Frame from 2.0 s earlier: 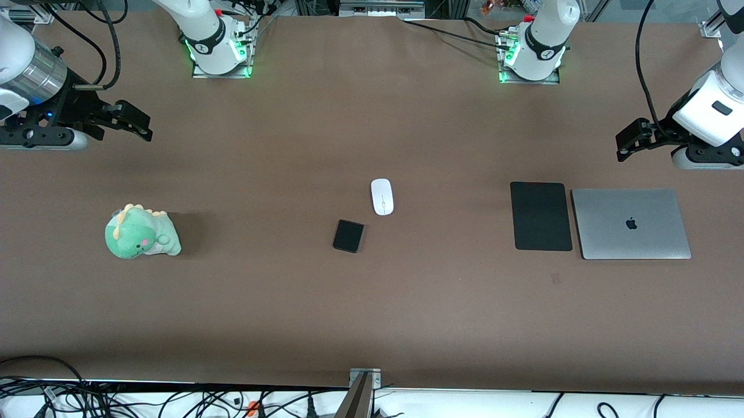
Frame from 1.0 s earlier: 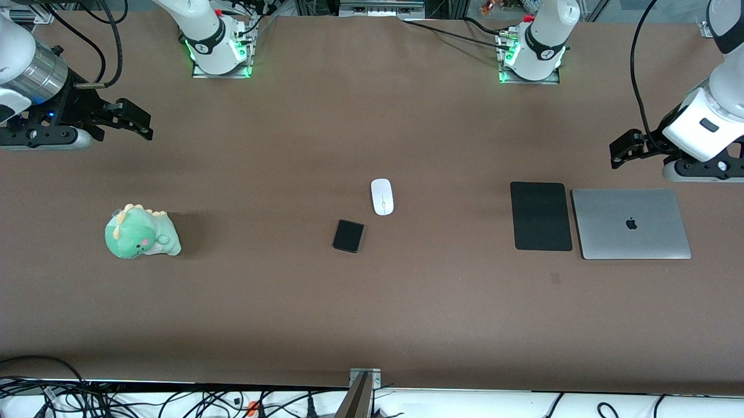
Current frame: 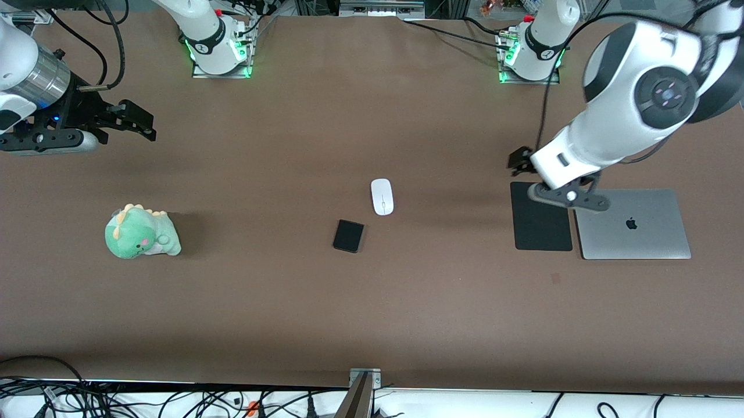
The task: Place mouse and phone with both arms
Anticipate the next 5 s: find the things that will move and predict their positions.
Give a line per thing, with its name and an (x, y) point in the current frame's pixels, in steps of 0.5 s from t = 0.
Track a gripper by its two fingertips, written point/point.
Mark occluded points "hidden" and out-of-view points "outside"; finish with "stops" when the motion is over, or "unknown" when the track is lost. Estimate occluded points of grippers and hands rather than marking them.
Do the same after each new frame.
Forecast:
white computer mouse: (382, 196) hidden hidden hidden hidden hidden (542, 219) (546, 222) (544, 215) stops
robot's left gripper: (515, 172)/(555, 181) (413, 193)/(448, 192) (373, 199)/(404, 197) (366, 199)/(395, 197) (375, 199)/(394, 198) (438, 208)/(460, 206) (538, 228)/(561, 229) (534, 227)/(554, 230) (533, 216)/(556, 219) (548, 219)/(582, 223) (583, 208)/(627, 213)
robot's right gripper: (109, 140)/(153, 137) (110, 141)/(153, 138) (112, 143)/(155, 141) (113, 143)/(155, 141) (115, 143)/(158, 140) (124, 147)/(166, 145) (203, 176)/(241, 181) (293, 200)/(325, 210) (325, 215)/(353, 225) (335, 221)/(362, 230) (337, 225)/(364, 233)

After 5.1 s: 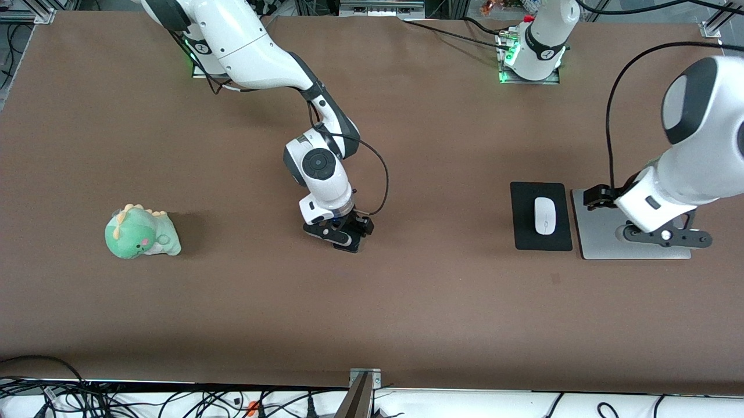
small black phone: (349, 236) (330, 241) (311, 247) (292, 253) (268, 262) (233, 269) (214, 267) (218, 264) stops
robot's left gripper: (590, 205)/(636, 209) (614, 189)/(662, 190) (611, 179)/(658, 180) (607, 179)/(654, 180) (588, 174)/(636, 179) (591, 174)/(640, 178) (593, 175)/(642, 178) (594, 175)/(642, 179) (594, 175)/(643, 178) (596, 175)/(644, 178) (600, 169)/(647, 171)
robot's right gripper: (337, 225)/(364, 233) (338, 228)/(362, 234) (312, 240)/(336, 245) (276, 249)/(303, 251) (247, 261)/(274, 261) (206, 272)/(234, 269) (196, 266)/(223, 264) (208, 253)/(233, 253) (202, 255)/(233, 255) (166, 249)/(202, 249) (117, 195)/(157, 193)

